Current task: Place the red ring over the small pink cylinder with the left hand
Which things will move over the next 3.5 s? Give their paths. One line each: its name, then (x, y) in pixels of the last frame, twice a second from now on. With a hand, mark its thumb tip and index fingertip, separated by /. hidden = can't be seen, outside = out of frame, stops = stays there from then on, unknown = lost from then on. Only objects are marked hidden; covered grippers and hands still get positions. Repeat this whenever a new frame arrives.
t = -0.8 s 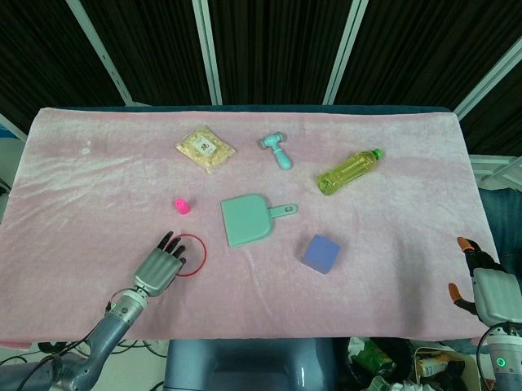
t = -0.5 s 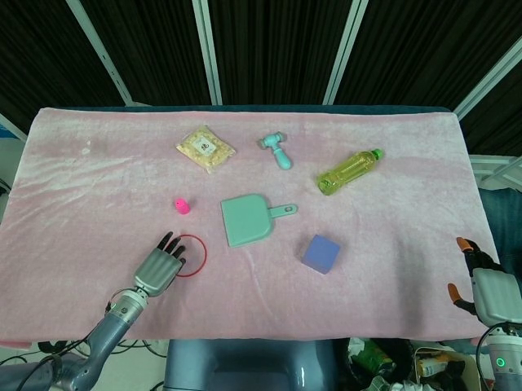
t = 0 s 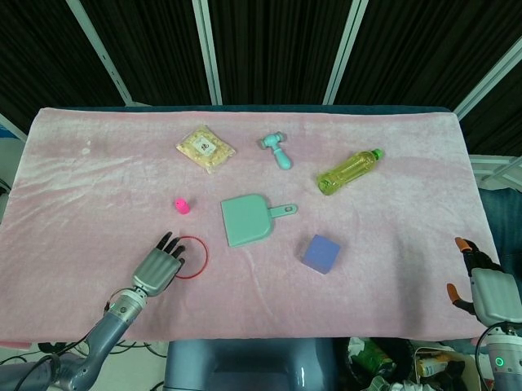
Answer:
red ring: (187, 257) (188, 257) (188, 239) (188, 209) (182, 196) (179, 199) (181, 201) (182, 202)
left robot hand: (175, 267)/(184, 260) (175, 267)/(184, 259) (175, 252)/(183, 242) (175, 223)/(183, 211) (169, 208)/(176, 197) (168, 210)/(174, 199) (170, 219)/(178, 201) (170, 229)/(182, 202)

